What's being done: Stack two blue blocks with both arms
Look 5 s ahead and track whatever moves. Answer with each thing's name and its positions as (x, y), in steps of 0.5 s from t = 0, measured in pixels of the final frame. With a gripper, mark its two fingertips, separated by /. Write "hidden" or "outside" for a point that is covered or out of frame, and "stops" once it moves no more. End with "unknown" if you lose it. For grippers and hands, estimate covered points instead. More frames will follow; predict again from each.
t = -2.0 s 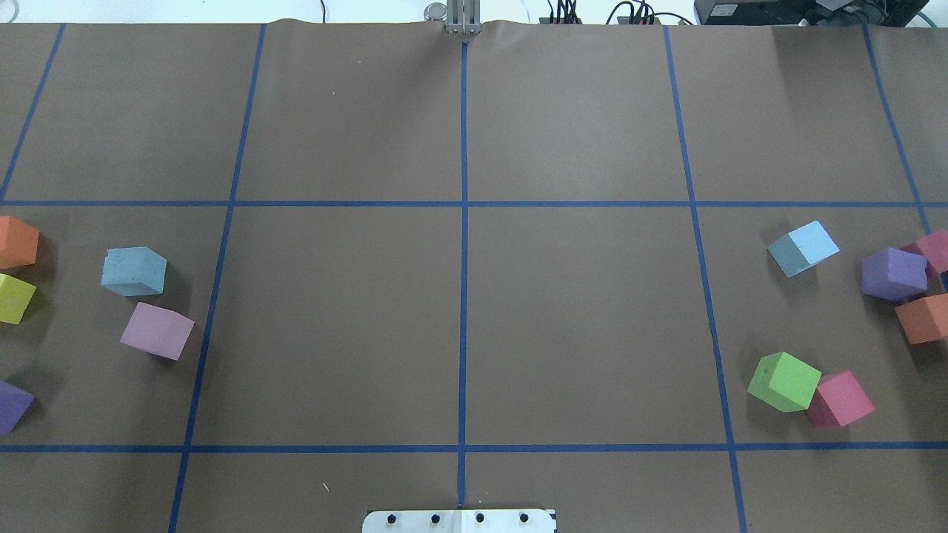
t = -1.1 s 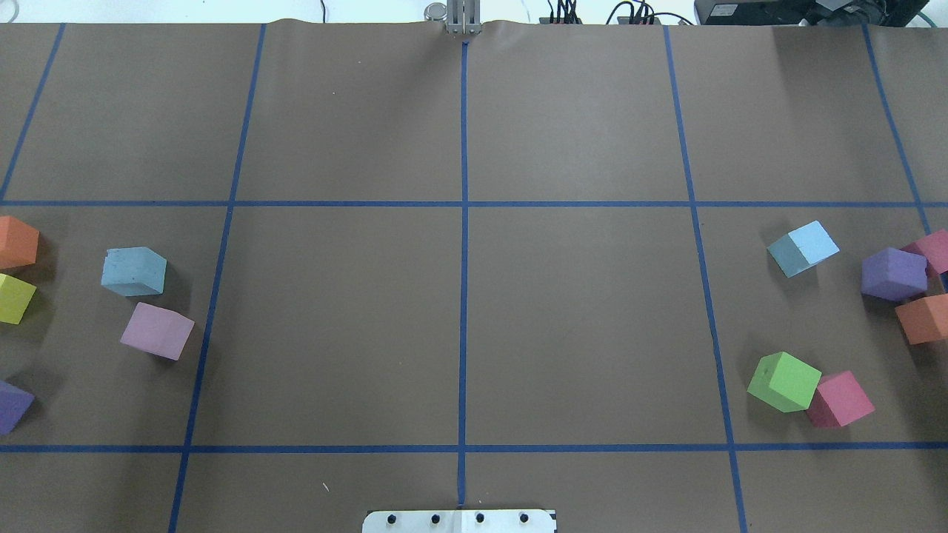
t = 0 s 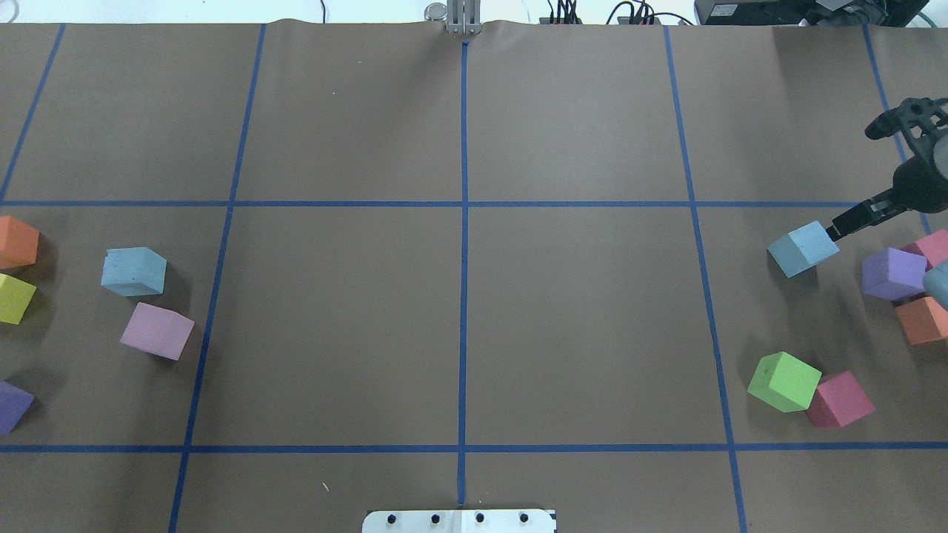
light blue block: (803, 249) (803, 249) (803, 249) (802, 250) (794, 252) (762, 226) (630, 230) (509, 255) (459, 288) stops
robot's right gripper: (830, 236)/(875, 217) (801, 248)/(847, 231) (788, 250)/(833, 232) (776, 263)/(818, 244) (773, 262)/(801, 249) (743, 236)/(770, 226) (610, 230)/(641, 227) (478, 254)/(512, 256) (441, 291)/(475, 293) stops

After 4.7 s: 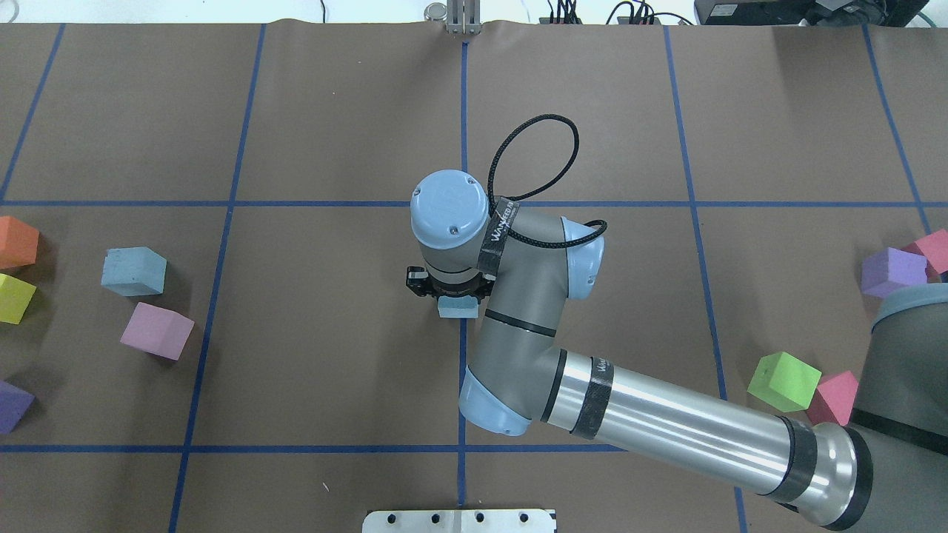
robot's left gripper: outside outside outside outside outside outside outside/(32, 197) (49, 233)/(106, 236) (96, 268)/(152, 270) (99, 274)/(154, 277) (109, 274)/(156, 276)
robot's right gripper: (442, 298)/(475, 299) (444, 293)/(481, 293) (418, 252)/(477, 255) (483, 163)/(547, 168) (674, 124)/(733, 115) (903, 147)/outside outside outside outside stops

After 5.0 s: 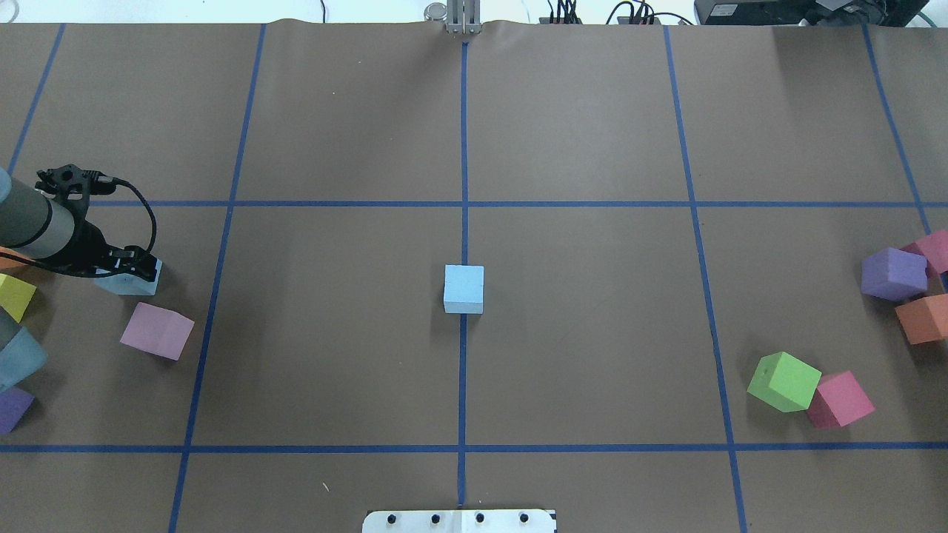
light blue block: (129, 272) (184, 251) (238, 230) (307, 237) (379, 250) (451, 263) (460, 272) (462, 277) (466, 283) stops
robot's left gripper: (109, 274)/(156, 276) (129, 269)/(163, 272) (215, 229)/(252, 231) (348, 245)/(386, 248) (433, 260)/(471, 262) (442, 266)/(479, 268) (443, 274)/(480, 277) (446, 280)/(482, 283) (451, 286)/(488, 289) (442, 284)/(497, 288) (434, 263)/(495, 267)

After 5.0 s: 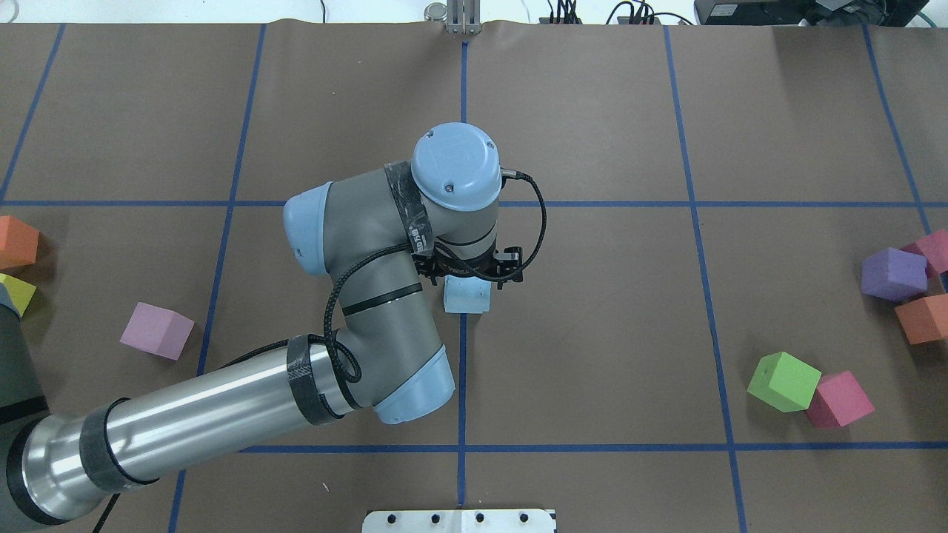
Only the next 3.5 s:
robot's left gripper: (434, 263)/(495, 267) (318, 221)/(382, 229) (89, 176)/(148, 197) outside outside outside outside outside

